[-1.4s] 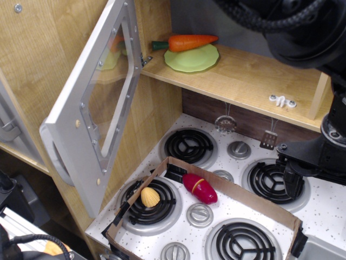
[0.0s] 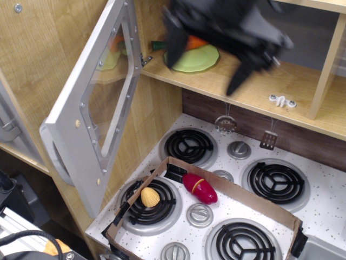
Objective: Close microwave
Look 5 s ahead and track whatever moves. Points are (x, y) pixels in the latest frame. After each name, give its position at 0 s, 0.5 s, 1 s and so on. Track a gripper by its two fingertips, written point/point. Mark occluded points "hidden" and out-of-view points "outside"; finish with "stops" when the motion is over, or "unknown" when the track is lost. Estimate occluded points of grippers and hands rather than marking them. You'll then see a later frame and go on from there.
gray microwave door: (99, 100) (99, 100) (99, 100) (101, 100) (121, 102) (181, 94) (216, 76) (232, 59) (234, 55) stops
black robot gripper: (170, 68)/(229, 95) (80, 31)/(128, 64) (21, 40)/(50, 77) (21, 52)/(45, 91) (55, 75)/(82, 107) (130, 77)/(162, 104) (181, 62)/(214, 85) (213, 46)/(246, 70) (223, 40)/(255, 64) (227, 36)/(258, 60) (227, 36)/(258, 60)

